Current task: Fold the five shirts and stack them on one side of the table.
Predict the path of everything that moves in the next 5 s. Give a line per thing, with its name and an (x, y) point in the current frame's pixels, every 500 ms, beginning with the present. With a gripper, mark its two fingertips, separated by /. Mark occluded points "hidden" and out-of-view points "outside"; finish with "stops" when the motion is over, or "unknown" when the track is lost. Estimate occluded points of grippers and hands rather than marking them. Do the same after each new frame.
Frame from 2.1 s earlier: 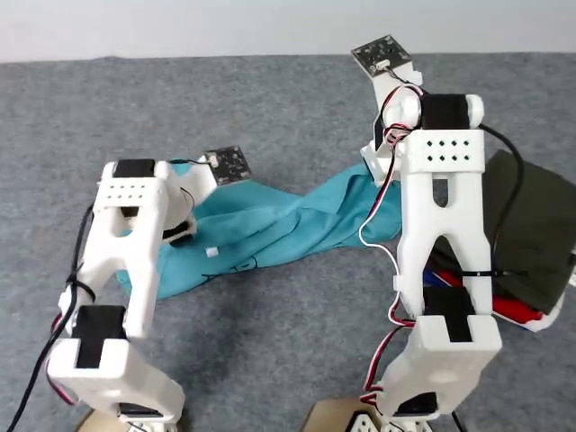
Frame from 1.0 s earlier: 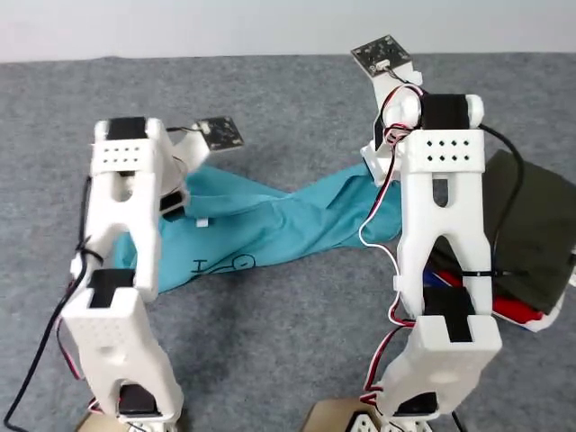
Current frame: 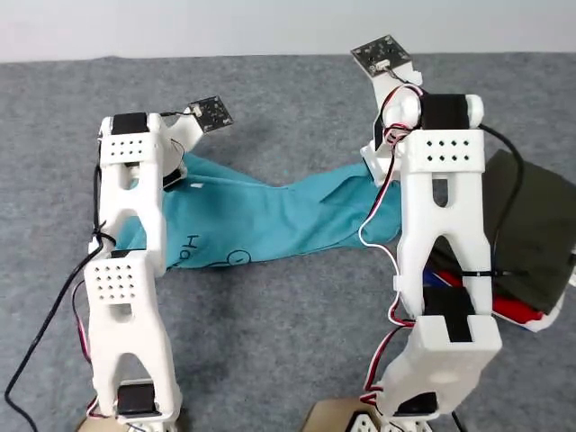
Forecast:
teal T-shirt: (250, 214) (253, 197) (255, 144) (256, 129) (260, 172) (263, 201) (257, 198) (253, 199) (255, 216) (257, 229) (257, 229)
left gripper: (175, 186)/(169, 185) (153, 146)/(147, 145) (98, 69)/(89, 68) (39, 33)/(32, 36) (0, 75)/(0, 81) (15, 109)/(14, 113) (54, 99)/(48, 100) (90, 101)/(81, 98) (116, 147)/(109, 145) (138, 187)/(132, 185) (141, 200)/(136, 198)
right gripper: (384, 175)/(391, 173) (390, 147)/(397, 145) (409, 65)/(421, 62) (462, 13)/(480, 8) (534, 33)/(553, 21) (521, 65)/(540, 49) (449, 58)/(476, 46) (390, 57)/(422, 49) (376, 84)/(406, 76) (354, 109)/(382, 102) (301, 131)/(325, 124)

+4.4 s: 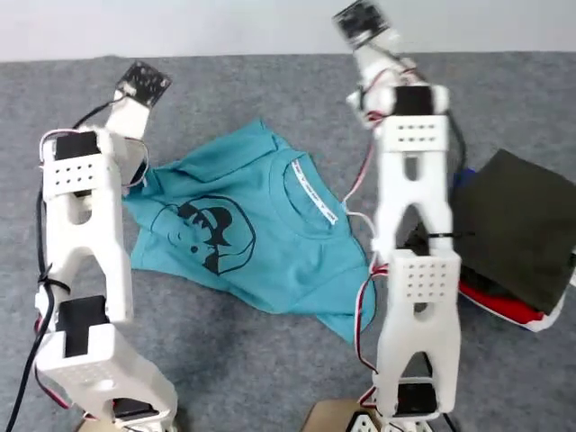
teal T-shirt: (257, 229) (257, 229) (257, 229) (258, 233) (259, 237) (255, 222) (249, 194) (254, 192) (256, 214) (256, 253) (255, 251)
left gripper: (137, 185)/(131, 183) (140, 198)/(135, 196) (144, 211)/(139, 209) (144, 211)/(139, 209) (141, 205)/(136, 203) (127, 161)/(121, 159) (95, 80)/(87, 78) (30, 100)/(25, 98) (5, 123)/(0, 121) (7, 149)/(0, 146) (118, 132)/(109, 126)
right gripper: (364, 104)/(393, 97) (311, 126)/(336, 119) (258, 149)/(279, 141) (268, 166)/(279, 160) (284, 170)/(290, 167) (297, 116)/(305, 112) (350, 46)/(363, 43) (442, 52)/(470, 54) (473, 81)/(508, 85) (464, 126)/(499, 130) (377, 124)/(392, 120)

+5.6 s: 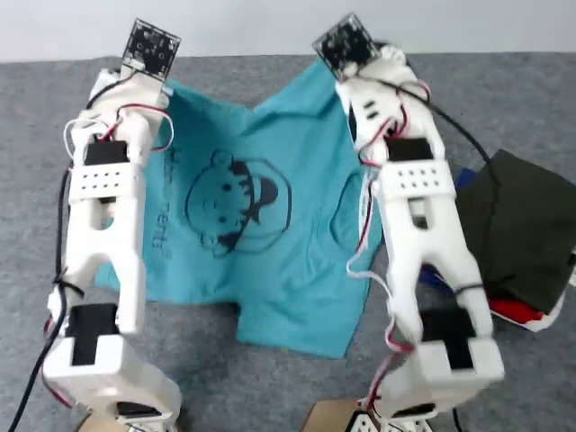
teal T-shirt: (252, 212) (250, 196) (250, 201) (252, 217) (253, 229) stops
left gripper: (157, 82)/(148, 78) (154, 87)/(146, 83) (151, 118)/(144, 114) (140, 155)/(134, 152) (131, 186)/(126, 183) (131, 187)/(126, 185) (122, 192)/(112, 189) (111, 190)/(96, 188) (101, 172)/(87, 167) (98, 163)/(86, 158) (109, 172)/(100, 167)
right gripper: (337, 65)/(350, 59) (328, 61)/(340, 57) (323, 107)/(334, 103) (322, 172)/(331, 168) (323, 238)/(331, 235) (326, 301)/(334, 297) (321, 293)/(336, 289) (316, 275)/(337, 269) (327, 228)/(347, 221) (339, 198)/(351, 194) (334, 188)/(344, 185)

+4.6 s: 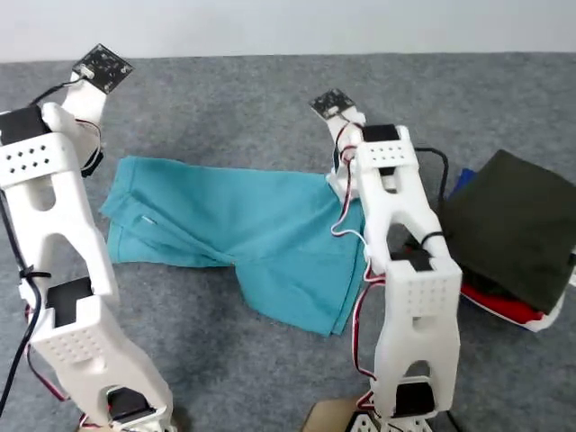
left gripper: (97, 162)/(85, 157) (113, 174)/(103, 170) (128, 186)/(121, 184) (113, 206)/(107, 204) (107, 211)/(102, 209) (129, 230)/(124, 228) (112, 234)/(106, 232) (115, 237)/(110, 235) (138, 251)/(133, 249) (217, 230)/(211, 228) (296, 283)/(285, 276)
right gripper: (341, 193)/(352, 190) (332, 187)/(342, 184) (323, 181)/(331, 178) (322, 181)/(330, 178) (321, 181)/(329, 178) (323, 168)/(331, 166) (324, 166)/(332, 163) (328, 158)/(336, 155) (353, 167)/(362, 164) (418, 189)/(429, 186) (493, 252)/(506, 252)

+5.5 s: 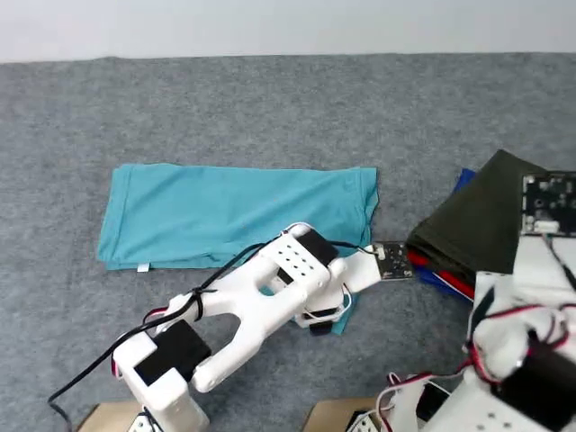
teal T-shirt: (250, 230) (250, 229) (241, 221) (237, 216) stops
left gripper: (321, 332)/(303, 309) (323, 322)/(317, 318) (322, 273)/(317, 269) (317, 235)/(312, 231) (309, 213)/(302, 208) (301, 199)/(291, 193) (290, 198)/(280, 193) (276, 208)/(268, 203) (263, 218)/(256, 214) (262, 204)/(256, 200) (259, 217)/(253, 213)

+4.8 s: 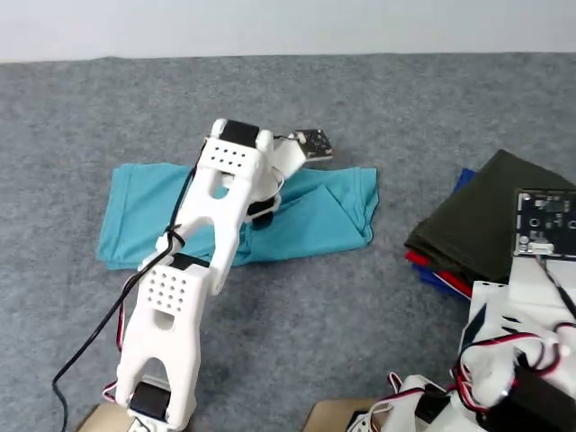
teal T-shirt: (235, 214) (235, 214) (235, 214) (235, 214) (235, 214) (235, 214) (237, 214) (252, 214) (281, 213) (299, 212) (306, 216)
left gripper: (262, 225)/(256, 221) (256, 205)/(249, 201) (233, 187)/(223, 183) (158, 183)/(134, 181) (146, 208)/(104, 204) (139, 213)/(99, 213) (139, 222)/(119, 222) (173, 213)/(166, 211) (240, 197)/(234, 194) (308, 201)/(302, 198) (354, 210)/(339, 197)

